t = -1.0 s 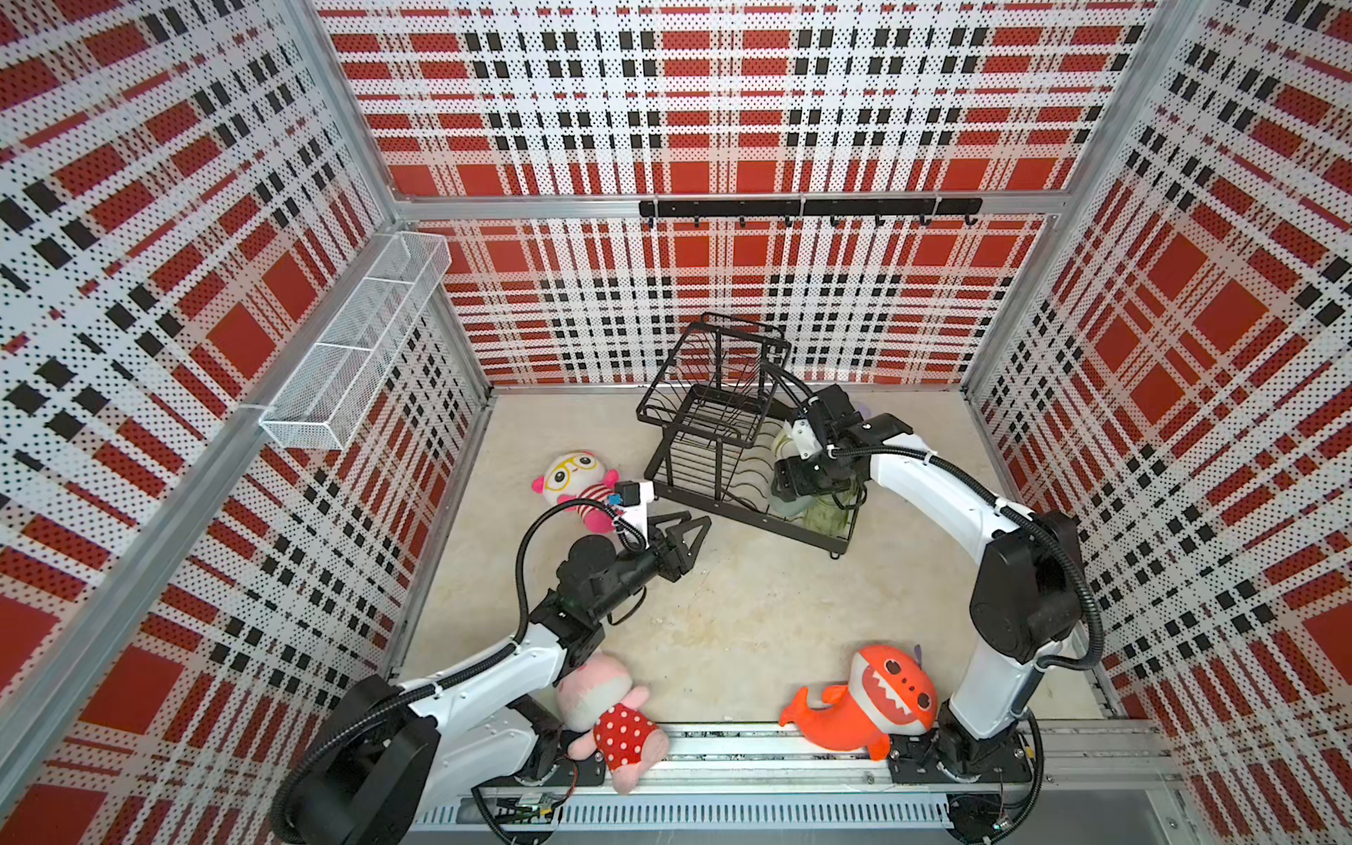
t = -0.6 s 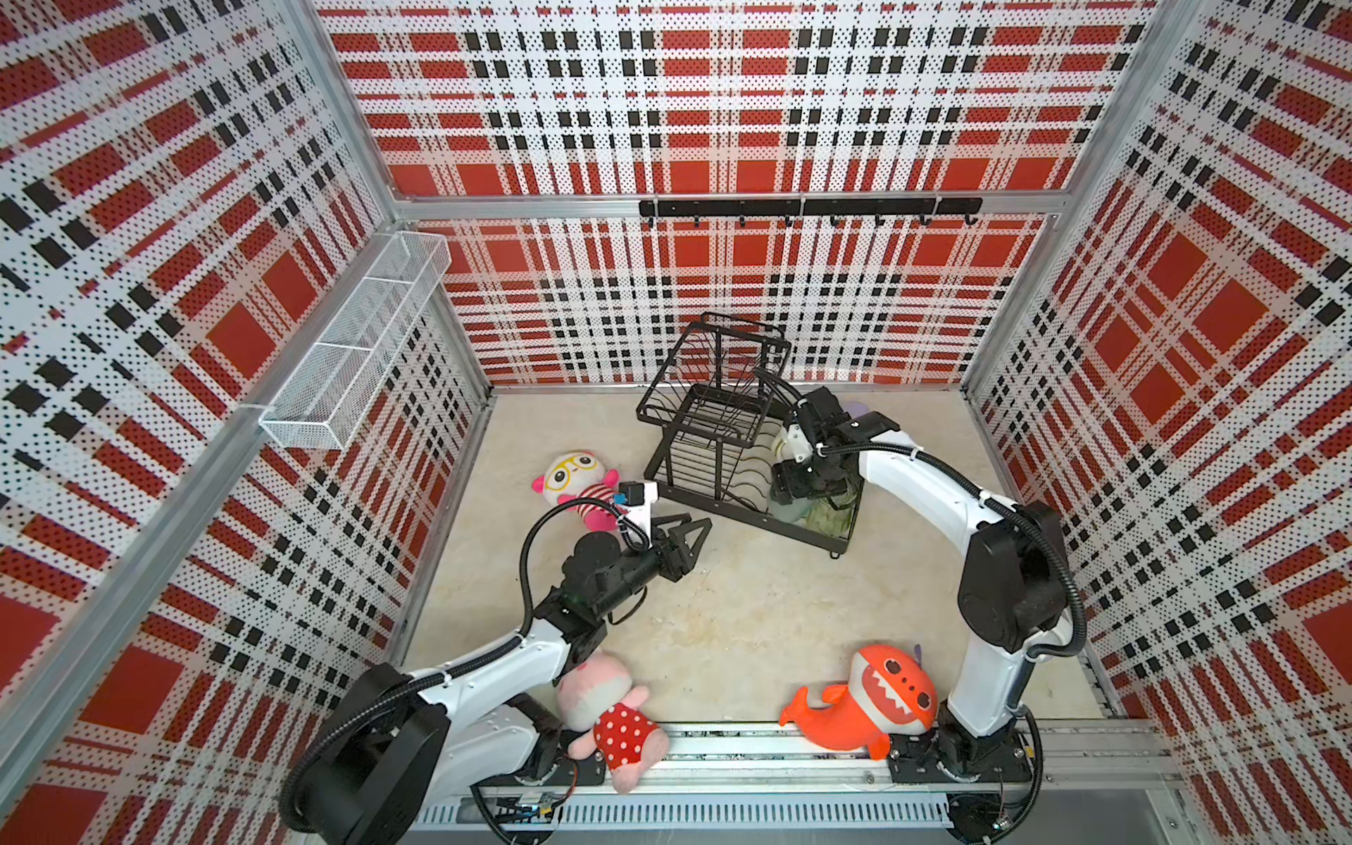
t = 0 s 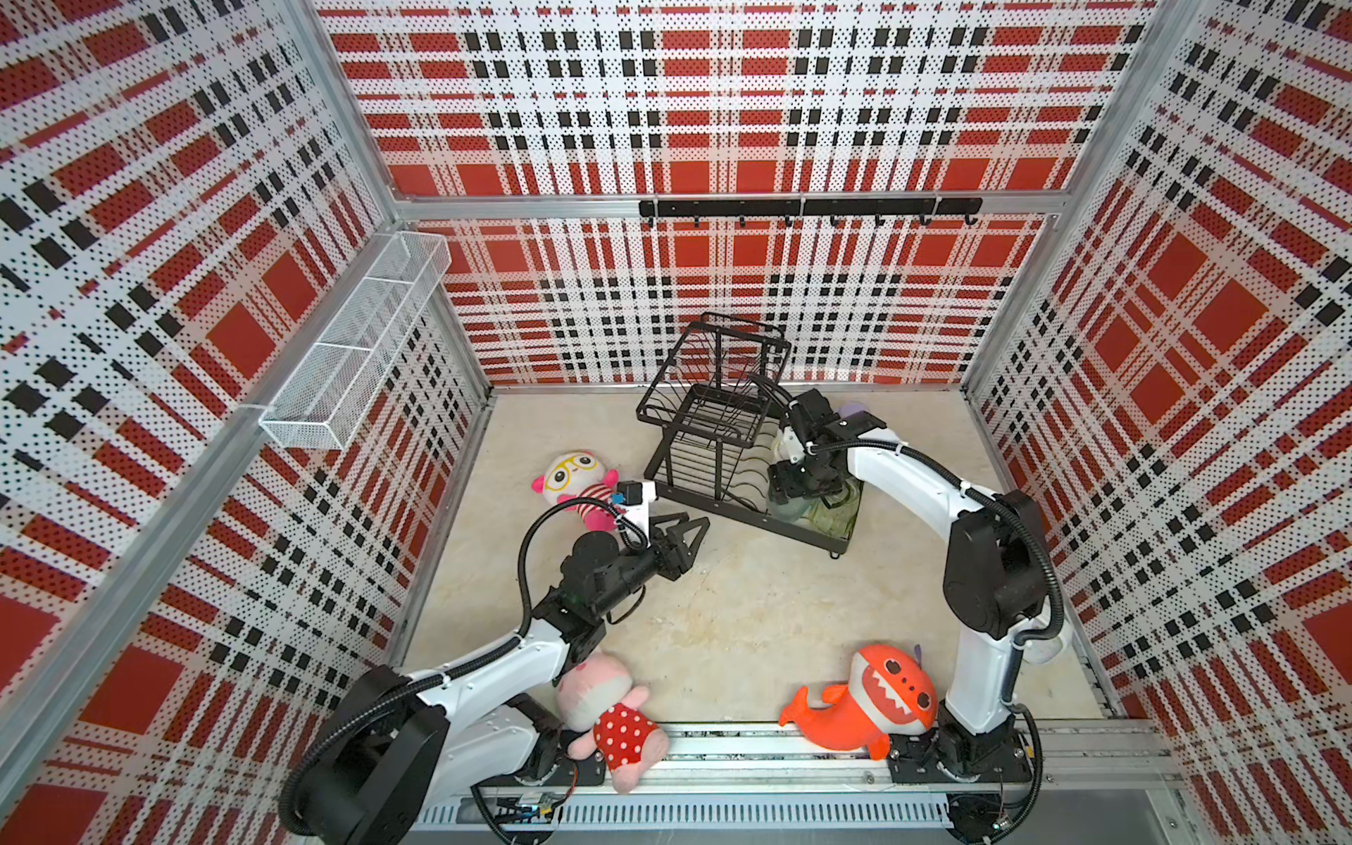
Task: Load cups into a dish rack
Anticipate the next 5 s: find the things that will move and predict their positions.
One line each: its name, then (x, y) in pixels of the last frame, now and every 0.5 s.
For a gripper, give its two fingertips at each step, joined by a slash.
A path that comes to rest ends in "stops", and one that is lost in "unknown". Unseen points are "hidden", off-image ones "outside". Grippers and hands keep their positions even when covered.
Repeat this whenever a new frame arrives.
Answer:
robot's left gripper: (687, 516)/(707, 522) (685, 515)/(706, 521) (683, 514)/(704, 520) (680, 512)/(701, 518) (646, 502)/(675, 506) (581, 488)/(634, 479) (532, 504)/(589, 485) (512, 508)/(568, 496) (519, 505)/(574, 495) stops
robot's right gripper: (772, 496)/(808, 489) (770, 492)/(805, 486) (768, 492)/(808, 485) (765, 493)/(807, 485) (772, 477)/(817, 470) (816, 454)/(873, 448) (899, 490)/(961, 498) (886, 505)/(941, 505) (891, 495)/(946, 499) stops

